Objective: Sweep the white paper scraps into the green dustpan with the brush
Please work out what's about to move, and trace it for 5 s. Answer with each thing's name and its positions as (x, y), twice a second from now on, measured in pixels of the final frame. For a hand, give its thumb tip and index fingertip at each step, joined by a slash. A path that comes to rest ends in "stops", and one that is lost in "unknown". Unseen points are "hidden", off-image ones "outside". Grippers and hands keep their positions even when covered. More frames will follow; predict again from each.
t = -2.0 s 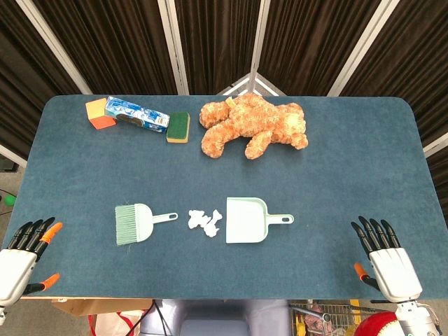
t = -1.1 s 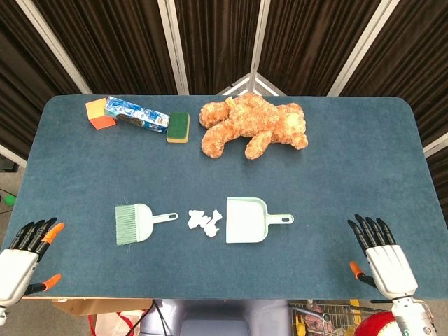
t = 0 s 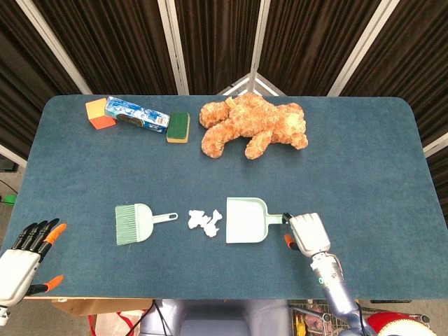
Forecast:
left robot hand: (63, 276)/(66, 225) (62, 276)/(64, 225) (62, 276)/(64, 225) (63, 277)/(66, 225) (69, 262)/(73, 211) (85, 233)/(91, 186) (118, 224)/(125, 190) (139, 222)/(144, 199) (153, 226)/(156, 208) (158, 227)/(159, 212) (159, 226)/(160, 214)
right robot hand: (286, 235)/(284, 216) (283, 229)/(280, 208) (281, 230)/(277, 209) (282, 228)/(279, 213) (281, 226)/(278, 214) (281, 225)/(278, 213) (281, 225)/(278, 212) (283, 225)/(280, 212) (286, 224)/(283, 212) stops

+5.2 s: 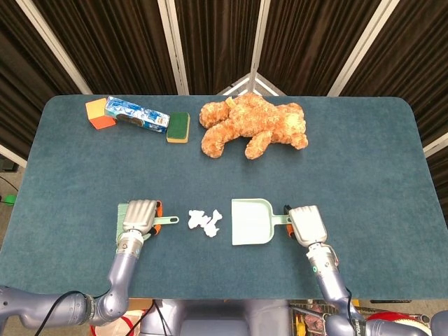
green hand brush: (142, 222) (161, 216) (183, 217) (208, 217) (229, 212) (222, 207) (214, 208) (229, 213) (251, 214) (251, 209) (214, 188)
green dustpan: (258, 221) (258, 222) (253, 223) (252, 225) (252, 223) (252, 225) (250, 225) (250, 221) (252, 220) (255, 223) (258, 197)
white paper scraps: (205, 222) (205, 222) (205, 222) (213, 223) (229, 220) (231, 219) (231, 217) (239, 215) (256, 216) (258, 218) (269, 196)
left robot hand: (159, 225)/(160, 215) (175, 219)/(176, 209) (197, 220)/(198, 209) (220, 220)/(220, 210) (241, 215)/(240, 203) (232, 208)/(232, 196) (223, 210)/(223, 199) (237, 216)/(238, 205) (260, 218)/(261, 207) (258, 216)/(259, 204) (222, 195)/(222, 182)
right robot hand: (288, 225)/(286, 212) (288, 225)/(286, 212) (284, 226)/(281, 213) (283, 227)/(279, 214) (283, 226)/(280, 213) (283, 227)/(280, 215) (281, 227)/(277, 214) (280, 224)/(277, 211) (283, 224)/(279, 211) (286, 226)/(282, 213) (284, 225)/(277, 197)

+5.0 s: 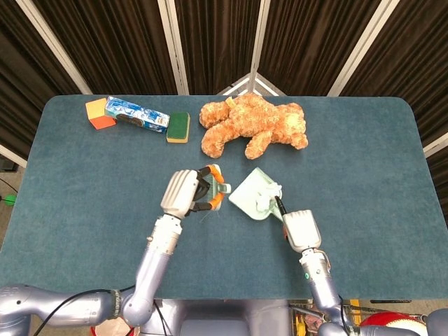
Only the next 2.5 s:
green hand brush: (214, 188) (194, 180) (172, 174) (164, 198) (176, 211) (176, 211)
left robot hand: (222, 195)/(222, 182) (199, 188)/(200, 175) (174, 190)/(181, 178) (166, 202)/(177, 188) (159, 218)/(183, 177) (133, 233)/(146, 184)
right robot hand: (284, 225)/(277, 197) (296, 223)/(289, 193) (308, 219)/(302, 189) (310, 220)/(304, 190) (316, 219)/(311, 188) (338, 216)/(336, 182)

